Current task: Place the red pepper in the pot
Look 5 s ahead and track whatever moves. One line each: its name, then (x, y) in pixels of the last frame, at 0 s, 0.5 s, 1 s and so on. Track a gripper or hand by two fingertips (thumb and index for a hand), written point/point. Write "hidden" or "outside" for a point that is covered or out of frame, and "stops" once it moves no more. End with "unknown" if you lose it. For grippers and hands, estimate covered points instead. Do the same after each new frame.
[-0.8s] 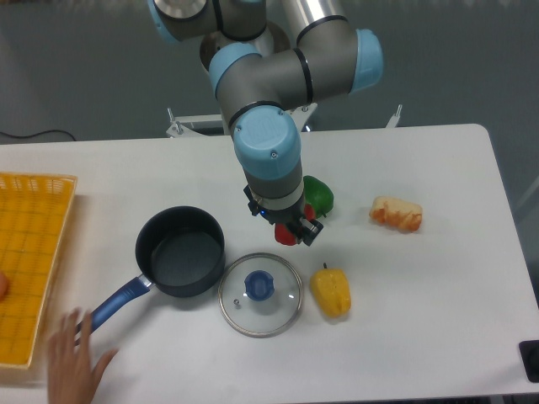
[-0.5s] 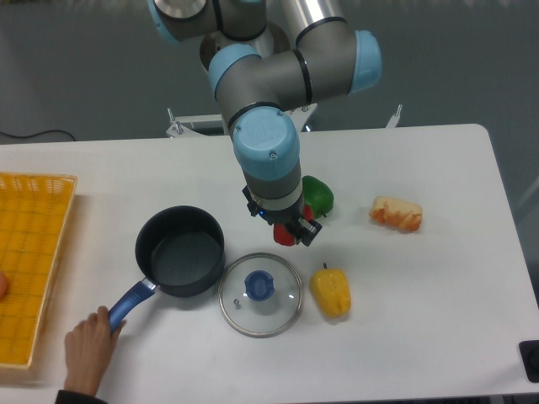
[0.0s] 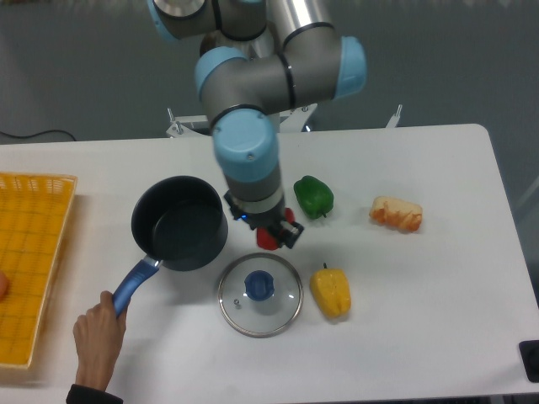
red pepper: (275, 231) (241, 234) (208, 237) (195, 234) (181, 230) (174, 228) (174, 229) stops
dark pot with blue handle: (174, 229) (169, 232) (164, 236) (166, 236) (168, 236) (168, 236) (167, 237) (166, 237) (164, 237) stops
human hand: (125, 308)/(106, 292) (121, 310)/(102, 293) (117, 311)/(99, 295) (118, 312)/(100, 295) (119, 313)/(102, 295) (119, 314)/(102, 296) (118, 315)/(101, 296) (118, 315)/(100, 297) (117, 316)/(98, 298) stops
gripper: (279, 240)/(260, 228) (240, 248)/(221, 238) (212, 249)/(193, 239) (191, 241)/(172, 230) (179, 240)/(161, 230) (177, 240)/(160, 230) (177, 242)/(158, 230) (176, 243)/(157, 231) (176, 243)/(157, 232) (176, 245)/(156, 233) (176, 248)/(154, 234)

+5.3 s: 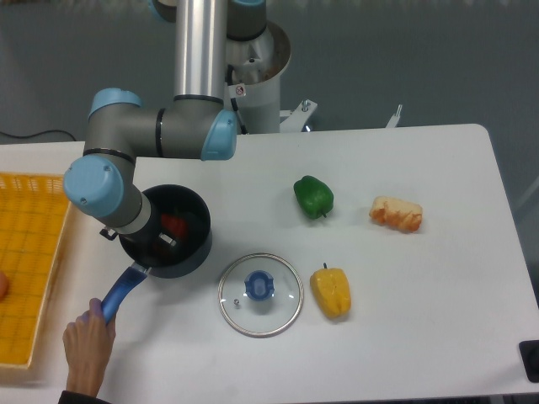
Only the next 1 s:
gripper: (175, 248)/(152, 233) (182, 250)/(151, 229) (183, 256)/(147, 235)

